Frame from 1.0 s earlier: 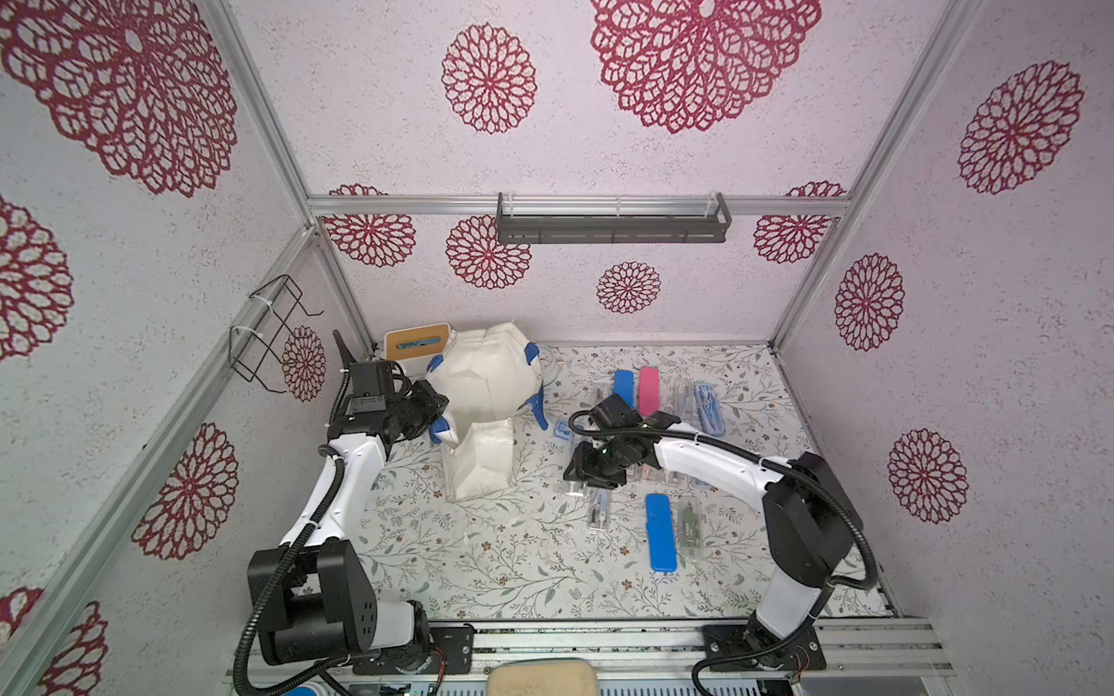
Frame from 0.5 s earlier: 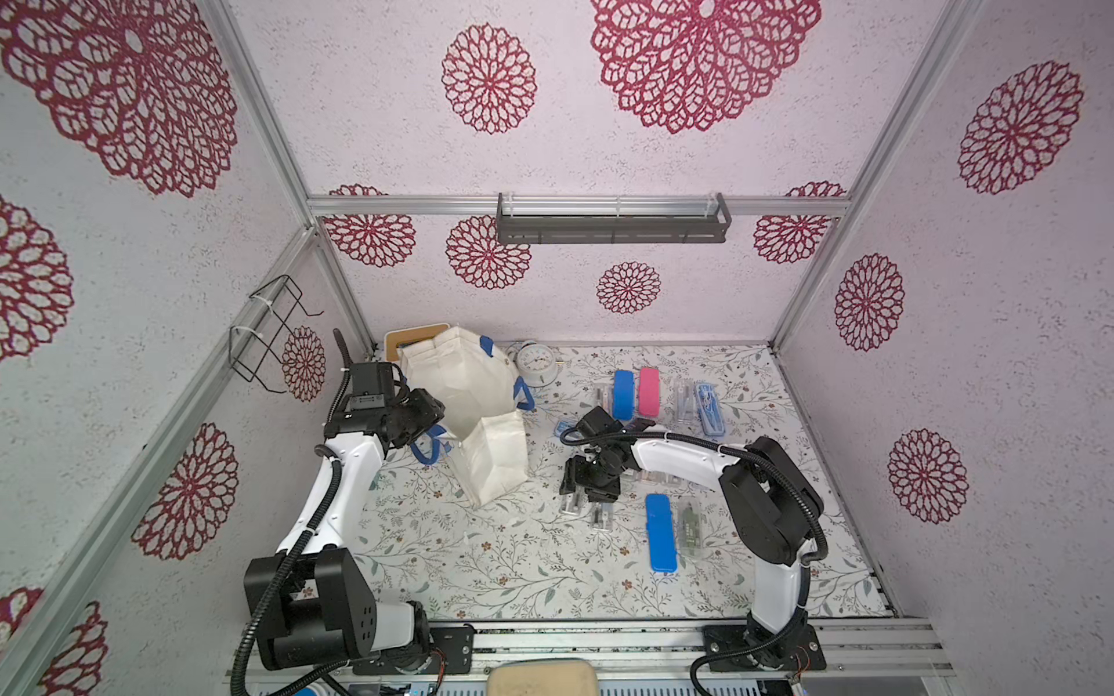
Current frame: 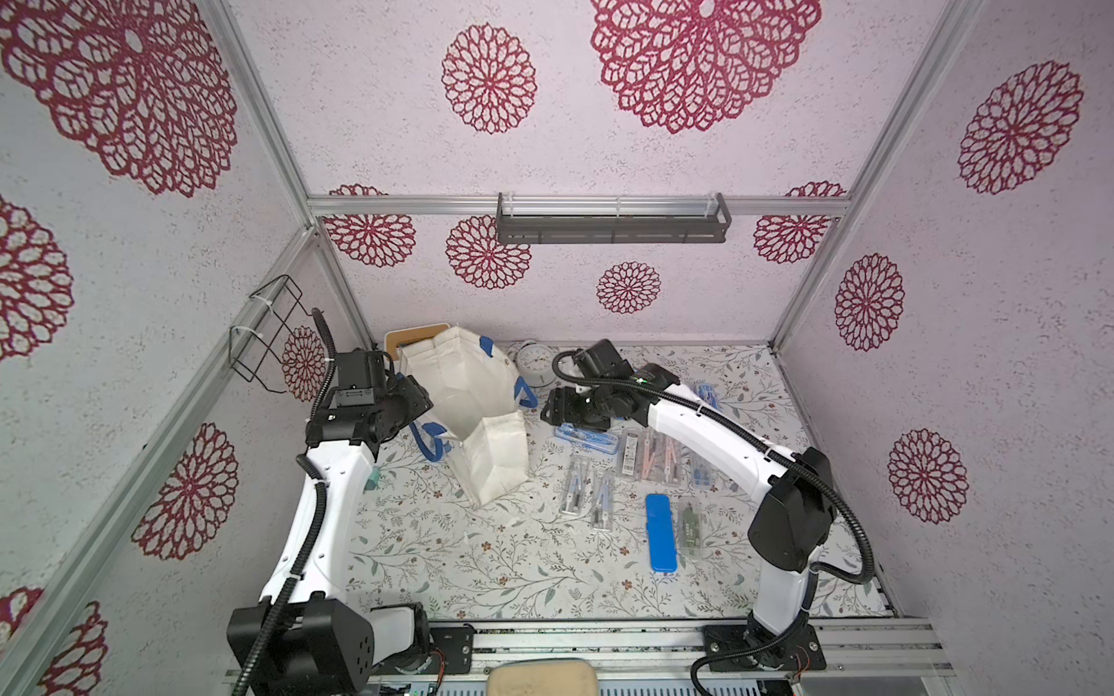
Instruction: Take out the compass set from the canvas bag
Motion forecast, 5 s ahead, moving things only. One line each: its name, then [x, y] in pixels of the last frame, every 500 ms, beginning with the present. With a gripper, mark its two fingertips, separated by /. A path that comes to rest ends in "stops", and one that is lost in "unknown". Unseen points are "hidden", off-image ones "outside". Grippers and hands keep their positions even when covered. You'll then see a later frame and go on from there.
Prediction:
white canvas bag with blue handles: [472, 411] [472, 411] [472, 411] [476, 409] [480, 408] [505, 411] [506, 418] stops
robot's left gripper: [403, 410]/[426, 393] [397, 428]/[420, 408] [409, 423]/[424, 409] [415, 424]/[426, 413] [430, 406]/[432, 405] [461, 389]/[463, 387] [473, 392]/[485, 384] [408, 382]/[454, 360] [352, 415]/[407, 393] [334, 482]/[382, 453] [368, 460]/[410, 441]
robot's right gripper: [543, 418]/[572, 423] [518, 373]/[541, 380] [520, 379]/[547, 390] [510, 362]/[529, 370] [511, 379]/[515, 380] [543, 409]/[544, 409] [545, 419]/[555, 424] [583, 376]/[616, 392] [690, 380]/[733, 392] [722, 426]/[766, 441] [733, 431]/[778, 442]

